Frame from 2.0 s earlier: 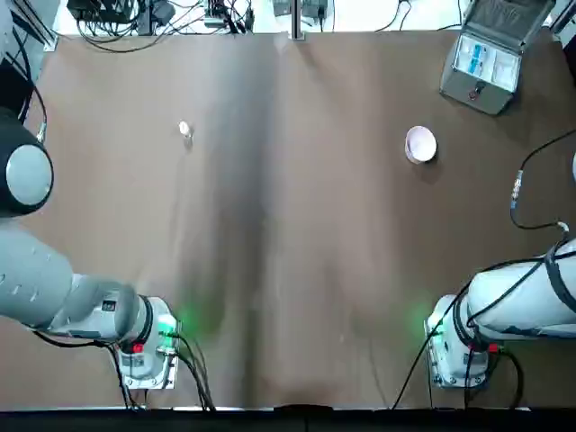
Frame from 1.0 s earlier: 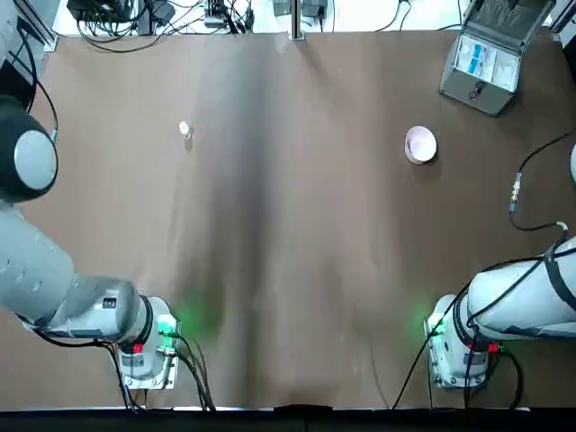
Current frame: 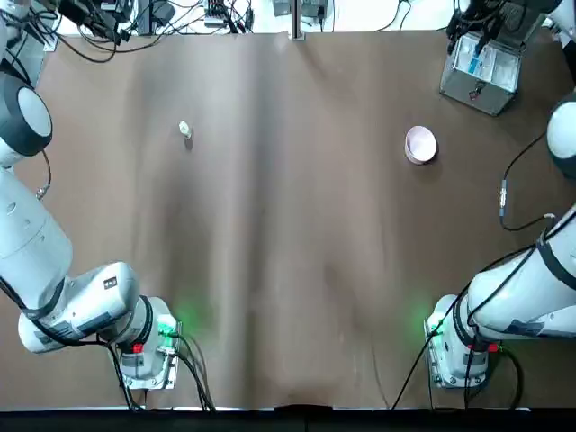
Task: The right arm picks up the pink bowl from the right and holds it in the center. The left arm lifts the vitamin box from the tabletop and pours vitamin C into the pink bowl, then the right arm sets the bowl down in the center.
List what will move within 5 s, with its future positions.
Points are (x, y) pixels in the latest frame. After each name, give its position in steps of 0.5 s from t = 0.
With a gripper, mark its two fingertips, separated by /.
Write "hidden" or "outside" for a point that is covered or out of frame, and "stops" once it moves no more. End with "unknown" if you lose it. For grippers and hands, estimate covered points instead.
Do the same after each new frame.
pink bowl: (420, 145) (420, 145) (420, 145) (420, 145) (420, 145) (421, 146) (422, 146) (410, 121) (381, 111) (355, 102) (353, 96)
small white vitamin bottle: (185, 131) (185, 131) (185, 131) (185, 131) (185, 131) (185, 131) (185, 131) (185, 130) (185, 130) (186, 128) (199, 104)
left gripper: (128, 27)/(121, 44) (134, 61)/(133, 72) (151, 93)/(144, 114) (166, 110)/(158, 133) (174, 112)/(167, 137) (182, 119)/(177, 145) (187, 120)/(182, 146) (190, 122)/(186, 144) (191, 124)/(188, 140) (192, 125)/(190, 135) (204, 101)/(200, 112)
right gripper: (449, 53)/(476, 55) (440, 85)/(465, 88) (432, 124)/(452, 127) (429, 145)/(443, 148) (430, 149)/(441, 153) (433, 153)/(437, 155) (434, 146)/(437, 148) (425, 122)/(427, 123) (396, 113)/(399, 114) (369, 105)/(372, 106) (368, 100)/(371, 101)

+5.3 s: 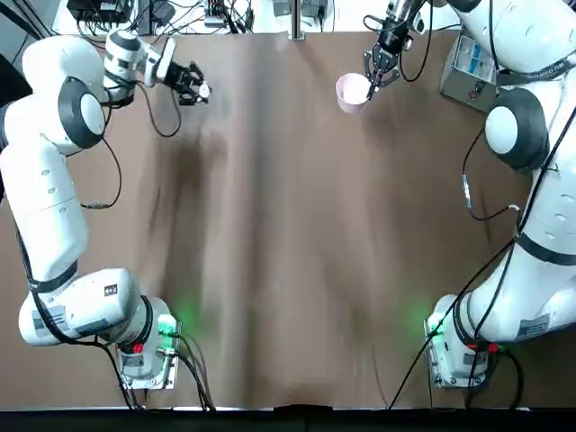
pink bowl: (353, 93) (338, 99) (311, 95) (293, 100) (281, 108) stops
small white vitamin bottle: (205, 92) (234, 67) (259, 56) (268, 57) (271, 62) (267, 69) (271, 70) (268, 70) (271, 69) (273, 70) (276, 73)
left gripper: (210, 88)/(206, 100) (239, 63)/(235, 75) (264, 53)/(260, 65) (273, 55)/(268, 66) (276, 60)/(270, 71) (272, 67)/(267, 78) (276, 68)/(270, 78) (274, 70)/(268, 79) (277, 69)/(271, 78) (279, 70)/(273, 79) (282, 71)/(276, 81)
right gripper: (367, 97)/(370, 99) (352, 102)/(355, 103) (323, 102)/(326, 103) (304, 108)/(307, 109) (290, 115)/(294, 117) stops

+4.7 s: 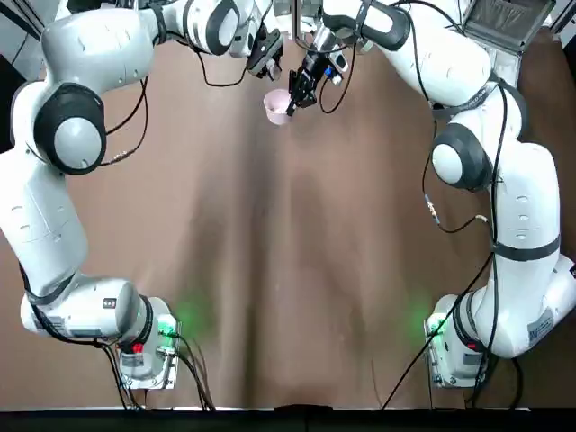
small white vitamin bottle: (274, 70) (277, 74) (281, 79) (282, 79) (282, 78) (283, 78) (284, 80) stops
left gripper: (280, 70)/(274, 79) (284, 72)/(278, 82) (287, 74)/(282, 85) (288, 74)/(283, 85) (288, 72)/(283, 84) (290, 72)/(285, 85) (290, 73)/(285, 86) (291, 75)/(286, 87) stops

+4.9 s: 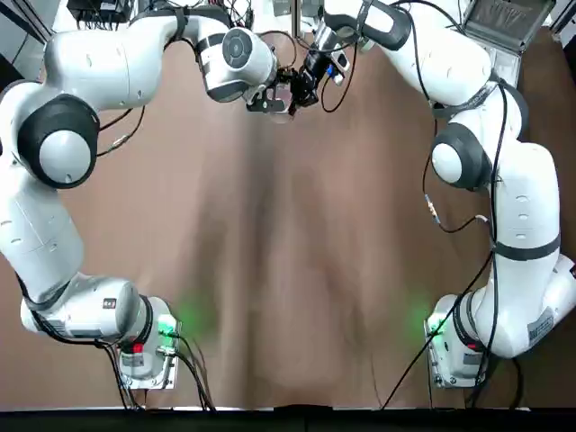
pink bowl: (281, 106) (281, 106) (281, 106) (281, 106) (281, 106) (281, 106) (281, 106) (283, 105) (291, 103) (304, 93) (303, 106)
small white vitamin bottle: (285, 84) (285, 84) (285, 84) (282, 86) (274, 83) (273, 83) (264, 72) (249, 52) (224, 50) (199, 62) (192, 86)
left gripper: (292, 77)/(287, 90) (292, 77)/(287, 90) (292, 78)/(287, 91) (289, 80)/(283, 92) (281, 77)/(275, 89) (278, 80)/(272, 90) (269, 70)/(263, 81) (253, 50)/(249, 62) (229, 48)/(225, 61) (204, 58)/(201, 71) (197, 82)/(194, 95)
right gripper: (289, 112)/(292, 114) (289, 112)/(292, 114) (289, 112)/(292, 114) (289, 112)/(292, 114) (289, 112)/(292, 114) (289, 112)/(292, 114) (290, 112)/(293, 114) (291, 112)/(295, 114) (302, 110)/(305, 112) (316, 101)/(319, 102) (314, 114)/(317, 115)

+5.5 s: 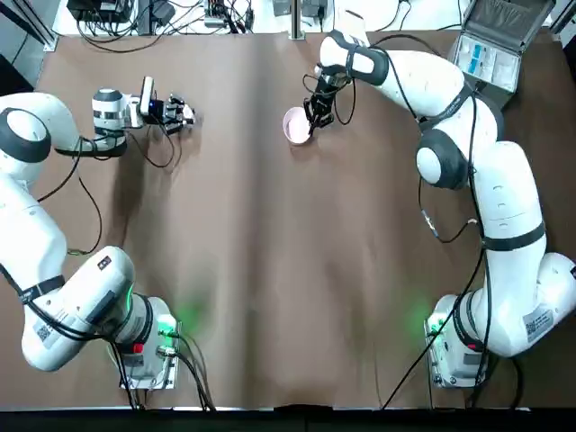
left gripper: (194, 112)/(192, 124) (194, 116)/(192, 130) (195, 119)/(192, 135) (192, 112)/(189, 138) (181, 88)/(176, 116) (197, 70)/(186, 100) (213, 65)/(199, 93) (215, 53)/(201, 81) (214, 40)/(206, 68) (211, 32)/(210, 58) (204, 25)/(209, 48)
right gripper: (309, 133)/(311, 134) (307, 126)/(314, 130) (304, 118)/(316, 126) (316, 90)/(331, 100) (364, 54)/(383, 64) (413, 19)/(441, 25) outside outside outside outside outside

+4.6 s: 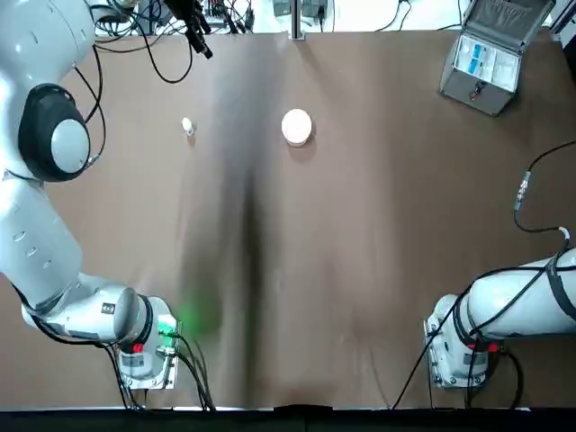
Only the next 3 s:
left gripper: (210, 31)/(211, 57) (203, 23)/(209, 46) (205, 19)/(207, 39) (198, 16)/(197, 37) (177, 2)/(176, 23) outside outside

